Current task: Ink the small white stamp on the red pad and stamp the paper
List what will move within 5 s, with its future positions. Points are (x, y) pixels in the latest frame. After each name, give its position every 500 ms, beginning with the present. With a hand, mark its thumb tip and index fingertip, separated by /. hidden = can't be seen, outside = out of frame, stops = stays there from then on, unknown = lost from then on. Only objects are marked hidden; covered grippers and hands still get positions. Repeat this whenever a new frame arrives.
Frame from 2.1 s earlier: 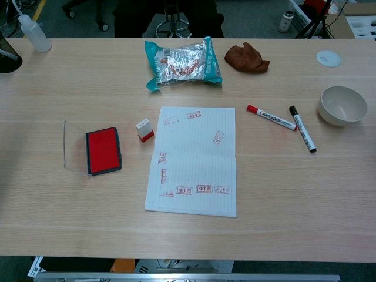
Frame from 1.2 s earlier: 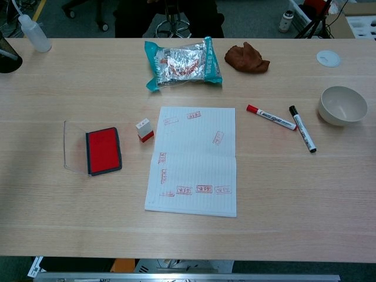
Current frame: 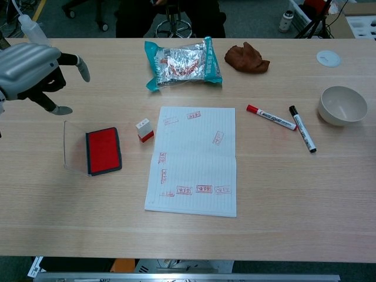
small white stamp with red base: (145, 130) (145, 130) (145, 130) (145, 130) (145, 130) (145, 130) (145, 126) (144, 123) stops
grey robot hand: (72, 110)/(88, 80) (99, 122)/(116, 95) (122, 129)/(139, 101) (141, 132)/(157, 100) (146, 137)/(161, 104) (142, 136)/(157, 104) (141, 131)/(154, 100) (140, 125)/(152, 96) (139, 124)/(151, 100) (141, 127)/(149, 110) (141, 128)/(148, 115)

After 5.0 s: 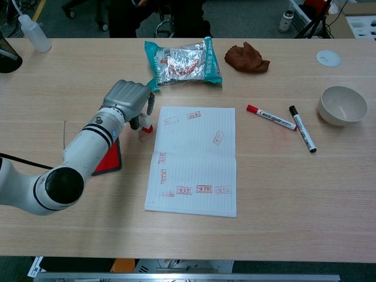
small white stamp with red base: (145, 122) (145, 122) (145, 122) (146, 123) (143, 120) (117, 117) (103, 133) (100, 136) (98, 136) (99, 140) (101, 143)
grey robot hand: (141, 128)/(148, 115) (142, 128)/(149, 116) (142, 128)/(149, 117) (142, 127)/(148, 117) (138, 123)/(143, 115) (110, 120)/(117, 112) (95, 137)/(103, 130) (91, 141)/(99, 133) (90, 141)/(99, 133) (92, 143)/(100, 136) (94, 146)/(103, 138)

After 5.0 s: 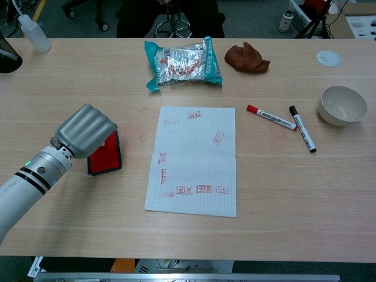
small white stamp with red base: (101, 143) (104, 141) (103, 141) (104, 139) (110, 132) (146, 135) (166, 152) (175, 163) stops
grey robot hand: (94, 146)/(103, 139) (97, 144)/(106, 137) (96, 143)/(105, 136) (96, 141)/(106, 134) (102, 134)/(112, 126) (139, 137)/(149, 129) (160, 153)/(170, 146) (168, 163)/(178, 156) (170, 162)/(180, 155) stops

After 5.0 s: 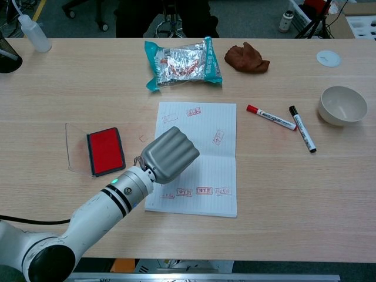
small white stamp with red base: (176, 161) (176, 161) (176, 160) (169, 154) (152, 142) (139, 135) (133, 131) (132, 130) stops
grey robot hand: (170, 164)/(181, 157) (171, 164)/(182, 157) (171, 163)/(182, 156) (163, 155)/(173, 148) (145, 143)/(155, 136) (133, 137)/(143, 129) (126, 134)/(137, 125) (125, 130)/(137, 120) (125, 123)/(139, 111) (81, 93)/(94, 70) (37, 93)/(48, 57)

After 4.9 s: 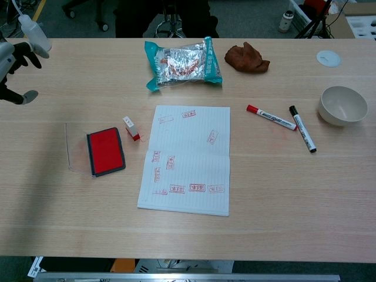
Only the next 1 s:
robot's left hand: (42, 72) outside outside

